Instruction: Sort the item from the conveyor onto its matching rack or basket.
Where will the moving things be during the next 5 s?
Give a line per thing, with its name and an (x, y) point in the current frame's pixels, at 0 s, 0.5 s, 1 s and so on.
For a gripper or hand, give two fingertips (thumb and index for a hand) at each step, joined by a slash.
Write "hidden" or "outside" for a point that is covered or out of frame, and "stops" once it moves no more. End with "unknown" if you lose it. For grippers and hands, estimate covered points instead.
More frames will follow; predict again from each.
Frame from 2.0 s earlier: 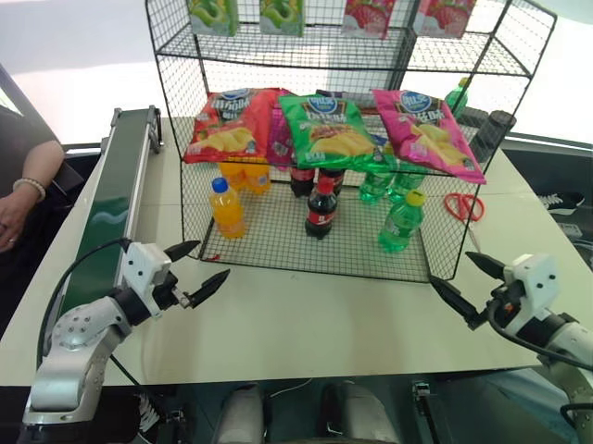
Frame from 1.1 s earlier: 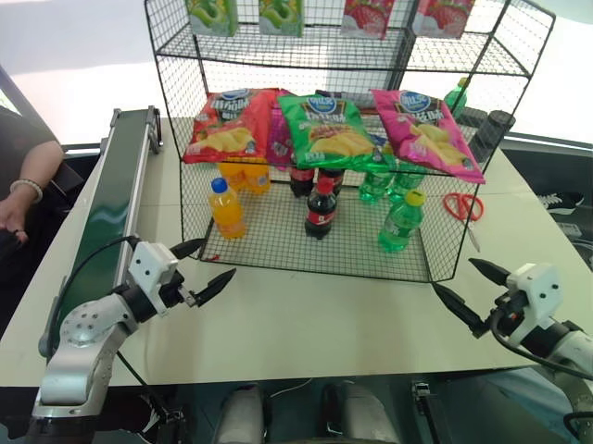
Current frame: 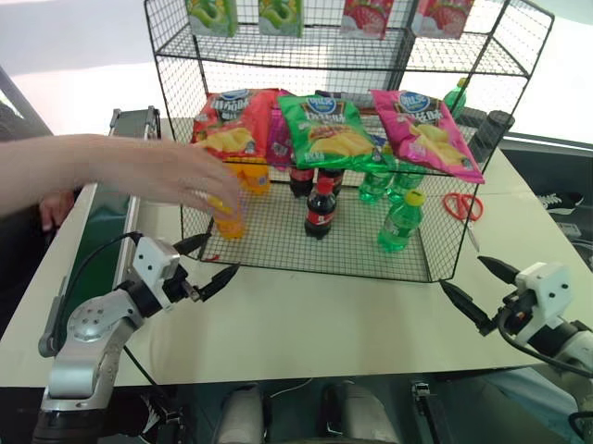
green soda bottle with yellow cap: (400, 223) (400, 223) (376, 222) (114, 90) (102, 85) (117, 95) (117, 104) (114, 115) (108, 126) (105, 139) (100, 155)
left gripper: (211, 234)/(241, 264) (213, 237)/(242, 265) (208, 245)/(239, 271) (208, 242)/(238, 270) (183, 253)/(215, 278) (181, 251)/(214, 273) (175, 257)/(207, 278) (59, 248)/(105, 238) (78, 238)/(129, 228) (61, 244)/(110, 231) (60, 244)/(110, 231)
right gripper: (439, 279)/(477, 256) (435, 273)/(473, 251) (430, 273)/(468, 250) (423, 270)/(461, 246) (423, 283)/(459, 256) (413, 273)/(447, 248) (408, 266)/(442, 241) (383, 262)/(413, 234) (328, 278)/(355, 245) (313, 295)/(336, 260) (308, 299)/(331, 263)
hand on the left: (46, 230)/(58, 228) outside outside (48, 218)/(60, 229) (28, 227)/(35, 253) (22, 226)/(28, 250) (9, 233)/(4, 246) (25, 233)/(9, 242) (11, 241)/(0, 246) stops
hand on the right: (230, 217)/(244, 192) (410, 205)/(439, 195) (394, 199)/(415, 192) (74, 28)/(106, 13) (89, 65)/(99, 55) (105, 70)/(113, 61) outside outside outside outside outside

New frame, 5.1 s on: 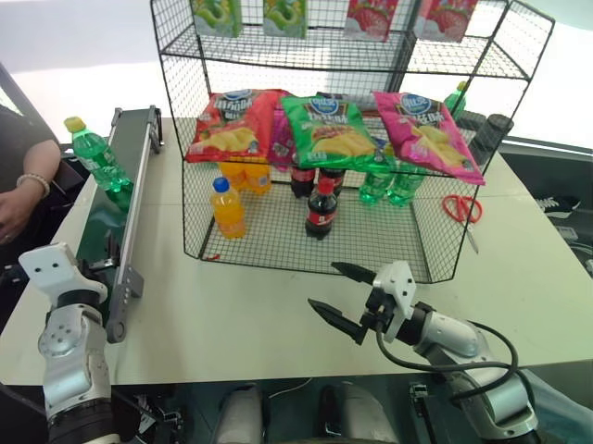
green soda bottle with yellow cap: (98, 158) (91, 177) (85, 195) (76, 216) (72, 233) (115, 239) (216, 244) (317, 250) (331, 248) (368, 236) (385, 227)
left gripper: (61, 243)/(110, 230) (67, 243)/(117, 232) (63, 244)/(112, 232) (60, 243)/(109, 230) (61, 244)/(106, 231) (104, 246)/(141, 241) (207, 245)/(232, 261) (310, 244)/(323, 280) (312, 243)/(326, 280) (291, 250)/(310, 283) (284, 245)/(306, 277)
right gripper: (308, 299)/(331, 264) (307, 296)/(330, 261) (307, 297)/(330, 262) (305, 295)/(329, 260) (306, 292)/(329, 257) (306, 286)/(329, 251) (305, 277)/(328, 241) (304, 268)/(326, 232) (313, 259)/(339, 230) (346, 239)/(377, 222) (365, 226)/(398, 217)

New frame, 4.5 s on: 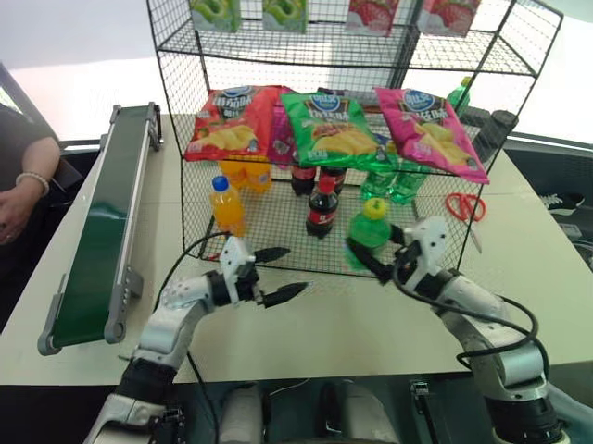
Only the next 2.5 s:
green soda bottle with yellow cap: (368, 236) (385, 227) (401, 218) stops
left gripper: (291, 250)/(310, 283) (284, 245)/(306, 277) (277, 241)/(301, 270) (282, 240)/(305, 271) (271, 240)/(295, 270) (234, 241)/(258, 268)
right gripper: (346, 239)/(377, 222) (365, 226)/(398, 217) (385, 213)/(419, 212) (387, 222)/(430, 217) (402, 249)/(442, 233) (413, 272)/(451, 248)
hand on the left: (13, 237)/(0, 243) (14, 238)/(0, 245) (15, 239)/(0, 246) (15, 240)/(0, 247) (15, 243)/(0, 250) (13, 247)/(0, 255)

